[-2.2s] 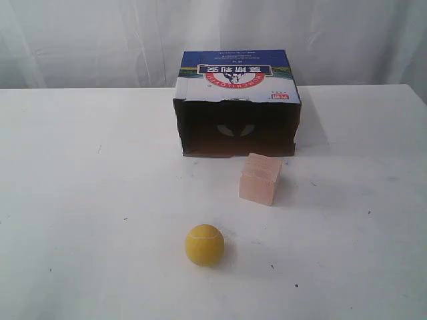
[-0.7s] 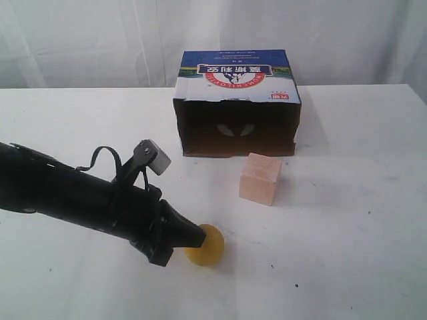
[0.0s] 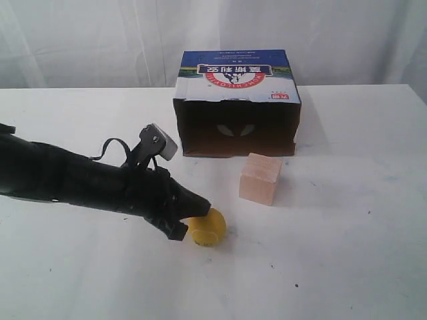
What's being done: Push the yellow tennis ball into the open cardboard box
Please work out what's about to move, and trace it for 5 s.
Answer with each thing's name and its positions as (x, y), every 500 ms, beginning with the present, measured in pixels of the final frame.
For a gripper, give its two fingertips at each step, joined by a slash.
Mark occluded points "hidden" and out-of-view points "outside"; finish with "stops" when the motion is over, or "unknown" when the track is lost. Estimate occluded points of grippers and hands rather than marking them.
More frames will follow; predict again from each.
yellow tennis ball: (207, 227) (211, 209) (210, 199) (209, 189) (209, 183) (211, 183) (211, 183) (206, 180) (204, 175) (208, 170) (211, 164)
robot's left gripper: (210, 209)/(211, 211) (220, 176)/(221, 178) (230, 187)/(231, 188) (223, 179)/(225, 180) (203, 160)/(204, 161) (204, 159)/(205, 160) (197, 141)/(198, 142) (208, 132)/(209, 133) (181, 148)/(181, 149) (205, 172)/(205, 172) (211, 201)/(211, 202)

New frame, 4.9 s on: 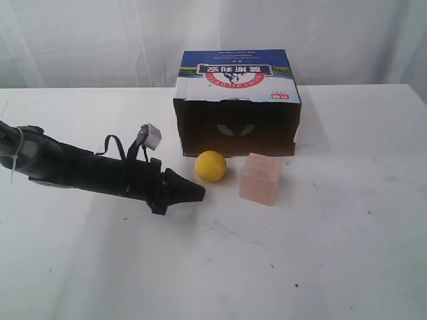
yellow tennis ball: (210, 166) (215, 159) (218, 153) (206, 153) (205, 154) (222, 139) (240, 123) (261, 109) hidden (241, 99) (220, 104)
robot's left gripper: (207, 197)/(207, 198) (229, 168)/(230, 169) (233, 152)/(234, 153) (218, 148)/(219, 150) (204, 194)/(205, 195) (203, 157)/(205, 158) (203, 162)/(204, 163) (132, 149)/(134, 150) outside outside outside

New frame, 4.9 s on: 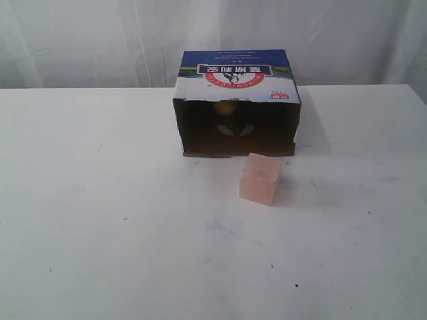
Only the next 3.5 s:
yellow tennis ball: (225, 103) (199, 106) (213, 102) (219, 100) (226, 97) (218, 101) (200, 103) (204, 99)

